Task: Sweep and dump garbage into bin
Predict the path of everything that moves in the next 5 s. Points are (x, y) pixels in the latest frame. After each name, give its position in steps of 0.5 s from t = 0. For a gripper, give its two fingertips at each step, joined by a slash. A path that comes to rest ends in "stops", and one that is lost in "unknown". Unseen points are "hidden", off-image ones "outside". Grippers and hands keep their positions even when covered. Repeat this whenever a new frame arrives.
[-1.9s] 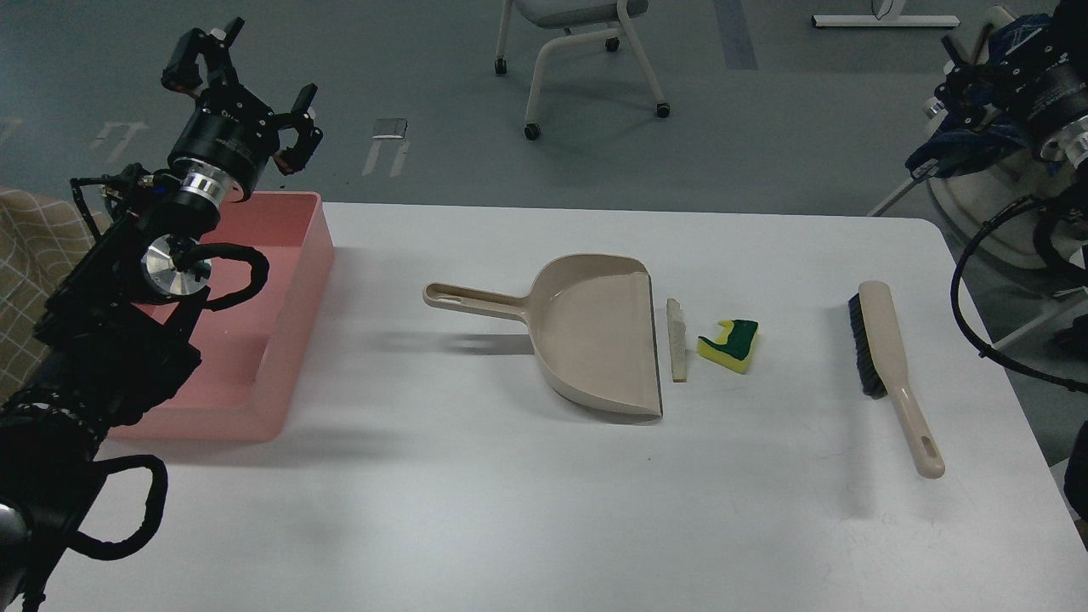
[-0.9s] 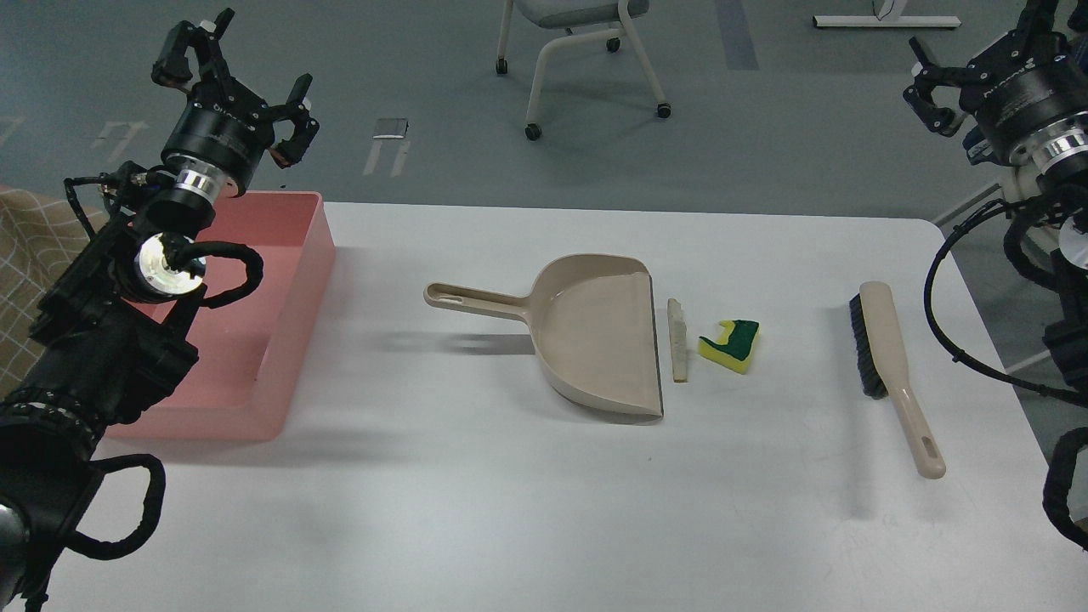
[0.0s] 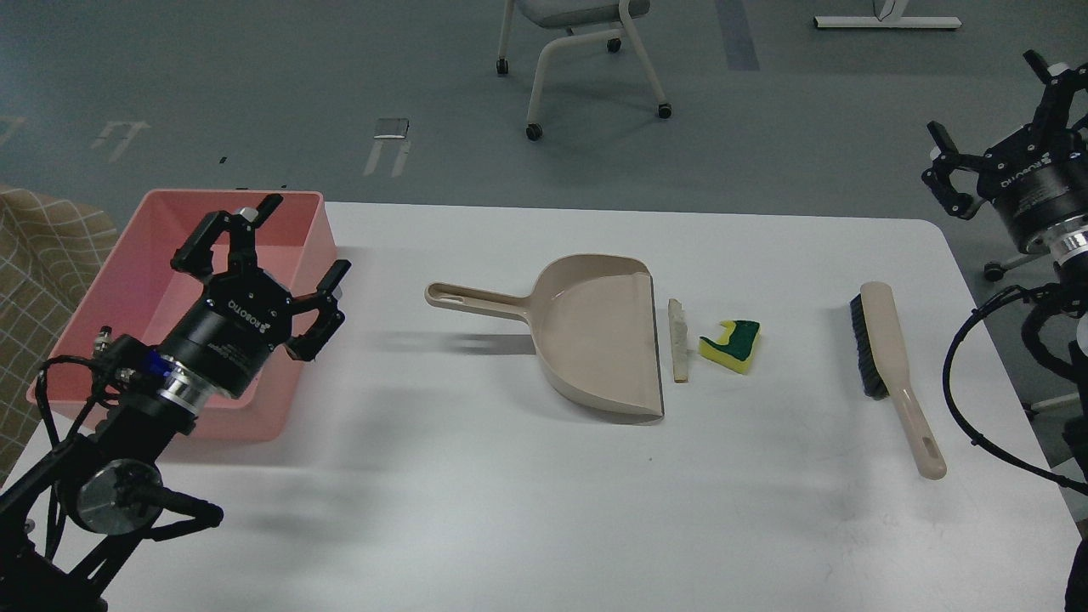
beige dustpan: (578, 330) (578, 330) (578, 330) (578, 330) (578, 330) (578, 328) (578, 328) (578, 325) (585, 291) (579, 274) (566, 279)
robot's left gripper: (285, 207)/(343, 262) (404, 239)/(435, 296) (459, 285)/(470, 333) (472, 277)/(482, 322) (486, 283)/(490, 312) (475, 275)/(479, 312) (466, 269)/(470, 308) (468, 265)/(471, 285) (467, 268)/(469, 279) (466, 252)/(466, 255) (442, 251)/(442, 252)
robot's right gripper: (1041, 52)/(947, 117) (1065, 64)/(966, 126) outside/(994, 128) outside/(999, 139) outside/(997, 145) outside/(997, 144) outside/(997, 145) outside/(997, 146) outside/(996, 148) outside/(1016, 136) (1036, 156)/(1044, 211)

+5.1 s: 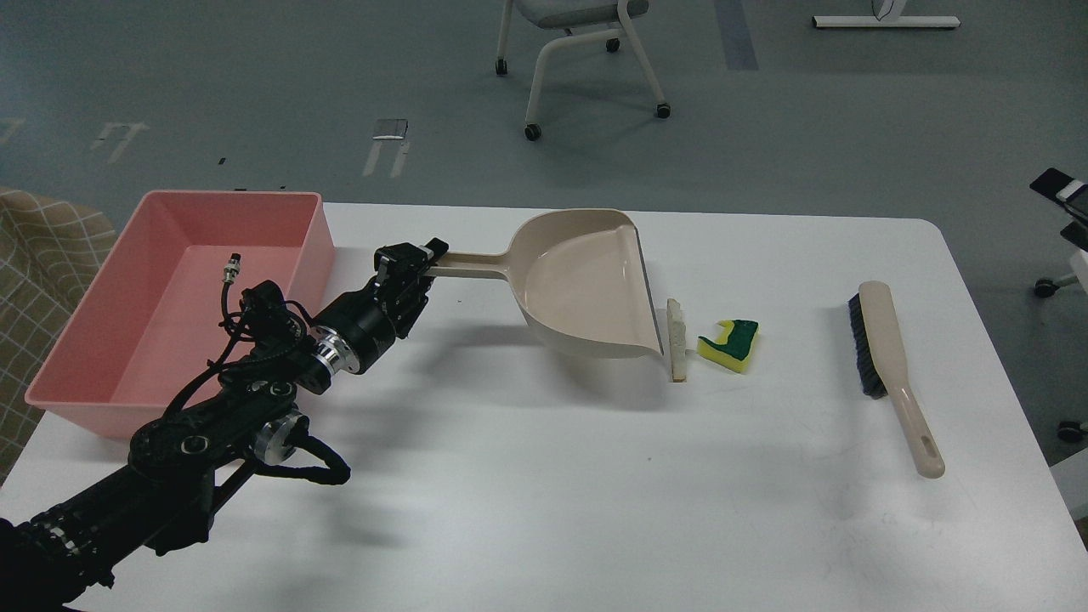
beige dustpan: (563, 280) (572, 301) (582, 322) (583, 324) (582, 321) (581, 319) (578, 318) (580, 320) (568, 326) (554, 332) (558, 332)
beige hand brush: (891, 369) (891, 369) (891, 369) (890, 369) (889, 368) (888, 367) (895, 372) (882, 361) (808, 364) (731, 364) (624, 342)
yellow and green sponge: (729, 345) (729, 345) (729, 345) (729, 345) (729, 345) (729, 345) (729, 345) (729, 345) (708, 351) (676, 358) (573, 352)
triangular bread slice: (677, 340) (677, 340) (677, 340) (677, 340) (677, 340) (677, 340) (677, 340) (677, 340) (667, 340) (650, 339) (561, 325)
robot's left gripper: (441, 251)/(441, 252) (464, 266)/(464, 268) (467, 280)/(467, 281) (466, 279)/(466, 281) (465, 277)/(465, 279) (465, 277)/(464, 279) (461, 275)/(461, 277) (462, 276)/(462, 278) (445, 287)/(445, 289) stops
robot's right gripper: (1043, 175)/(1066, 221) (1003, 288)/(1038, 314) (930, 354)/(966, 374) (894, 382)/(929, 403) (879, 391)/(908, 406) (878, 382)/(898, 391) (891, 392)/(906, 399) (886, 384)/(886, 384) (820, 365)/(820, 365) (741, 390)/(741, 390) (622, 366)/(622, 366)

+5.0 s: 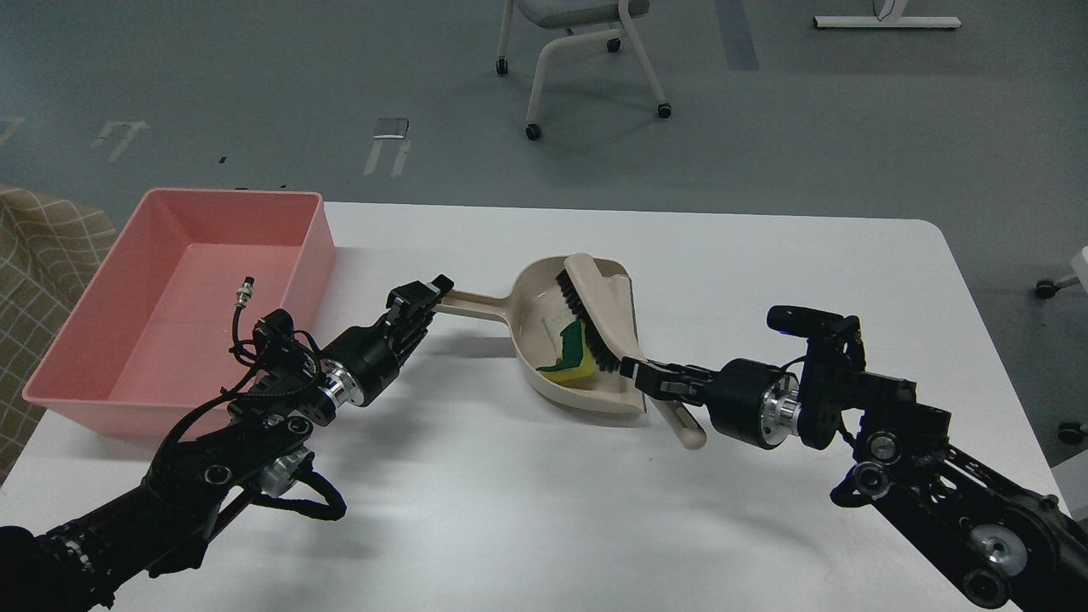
beige dustpan: (558, 332) (571, 320) (568, 308) (569, 302) (566, 300) (563, 296) (538, 232) (404, 106) (185, 176) (114, 229) (107, 240)
beige hand brush: (622, 342) (704, 277) (844, 347) (897, 383) (875, 392) (862, 394) stops
yellow and green sponge: (571, 352) (610, 337) (612, 320) (614, 315) (610, 313) (606, 308) (584, 252) (447, 120) (220, 206) (153, 267) (163, 294)
triangular bread slice: (559, 325) (578, 320) (577, 309) (578, 303) (574, 301) (570, 297) (550, 232) (415, 105) (180, 180) (108, 229) (111, 236)
robot's left gripper: (450, 286)/(450, 288) (456, 278)/(456, 280) (450, 271)/(450, 273) (451, 266)/(451, 268) (446, 263)/(446, 265) (445, 263)/(445, 265) (415, 214)/(416, 216) (235, 136)/(237, 138) (6, 214)/(8, 216) outside outside
robot's right gripper: (620, 366)/(620, 366) (711, 305)/(712, 305) (857, 364)/(858, 364) (904, 407)/(914, 411) (884, 398)/(917, 412) (917, 323)/(960, 350) (968, 144)/(941, 206) (1043, 143)/(979, 206) (1026, 159)/(963, 219) (1026, 176)/(963, 235) (1051, 159)/(982, 219)

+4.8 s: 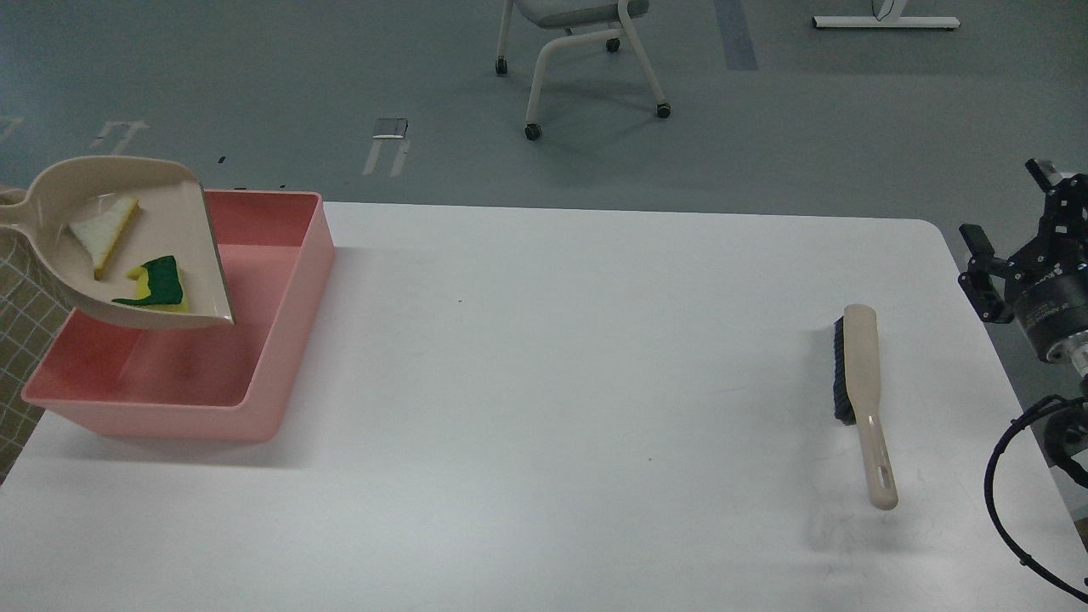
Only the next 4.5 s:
beige dustpan: (105, 238) (111, 243) (156, 267) (145, 128) (390, 160) (531, 252) (597, 310) (599, 319) (601, 328) (602, 333)
yellow and green sponge: (155, 286) (175, 308) (248, 384) (250, 384) (250, 384) (250, 384) (250, 384) hidden hidden (250, 384)
robot's left gripper: outside outside (3, 152)/(1, 153) outside (239, 101)/(239, 103) (480, 200)/(480, 203) (488, 267)/(487, 271) (496, 261)/(488, 289) (446, 241)/(433, 276) (332, 106)/(347, 168)
robot's right gripper: (1040, 161)/(973, 221) (1051, 159)/(981, 219) (1068, 122)/(991, 184) (1085, 127)/(1005, 189) outside/(1016, 212) outside/(1041, 231) outside/(1049, 252) outside/(1048, 259) outside/(1053, 270) outside/(1054, 253)

